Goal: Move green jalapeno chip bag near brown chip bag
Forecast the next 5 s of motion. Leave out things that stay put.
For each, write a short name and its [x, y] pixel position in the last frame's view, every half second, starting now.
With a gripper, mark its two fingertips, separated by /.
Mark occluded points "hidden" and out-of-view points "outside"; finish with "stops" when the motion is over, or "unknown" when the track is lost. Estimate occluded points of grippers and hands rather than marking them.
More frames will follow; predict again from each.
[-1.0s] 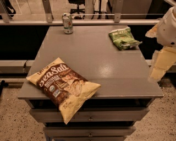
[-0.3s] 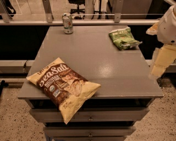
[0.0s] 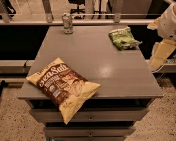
green jalapeno chip bag: [124, 39] [124, 39] [124, 39] [124, 39] [124, 39] [123, 38] [123, 37] [123, 37] [118, 37] [109, 43] [100, 54]
robot gripper: [148, 27]/[151, 69] [148, 19]/[146, 56] [144, 16]/[137, 48] [141, 18]/[133, 48] [139, 22]/[130, 49] [134, 30]/[128, 46] [130, 34]/[127, 42] [127, 35]/[126, 39] [120, 33]/[121, 34] [114, 38]/[115, 40] [107, 50]/[108, 52]

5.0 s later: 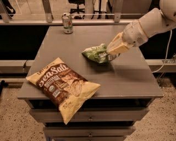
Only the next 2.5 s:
green jalapeno chip bag: [100, 54] [91, 62] [87, 65] [85, 67] stops
robot gripper: [107, 50]/[108, 52] [100, 55]/[101, 58] [94, 60]/[96, 63] [90, 63]/[92, 68] [87, 55]/[95, 77] [101, 33]/[112, 68]

